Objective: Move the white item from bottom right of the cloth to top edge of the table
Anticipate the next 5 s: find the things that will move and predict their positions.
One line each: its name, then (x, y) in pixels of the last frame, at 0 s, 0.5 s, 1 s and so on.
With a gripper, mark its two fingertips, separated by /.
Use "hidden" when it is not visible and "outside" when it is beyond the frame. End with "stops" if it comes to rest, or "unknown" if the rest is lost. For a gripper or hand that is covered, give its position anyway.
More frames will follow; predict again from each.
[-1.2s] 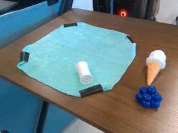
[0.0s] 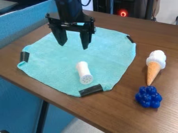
white plastic shaker: (84, 73) (84, 73) (84, 73) (77, 74) (68, 74) (64, 72) (75, 58) (92, 66) (100, 50) (115, 35) (129, 20)
black robot gripper: (62, 46)/(85, 49) (61, 63)/(85, 66) (63, 73)/(86, 75) (62, 75)/(85, 77) (60, 75)/(79, 78) (60, 72)/(76, 76) (71, 59)/(87, 65) (89, 66)/(103, 72) (98, 51)/(111, 56) (116, 36)/(125, 41) (134, 22)/(139, 26)

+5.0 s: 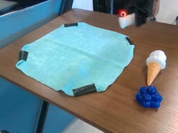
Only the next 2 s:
white plastic shaker: (129, 20) (140, 20) (142, 24) (154, 29) (165, 34)
black robot gripper: (134, 22)/(139, 26) (144, 23)/(147, 28) (149, 26)/(147, 32) (139, 28)/(136, 34) (129, 29)/(125, 36)

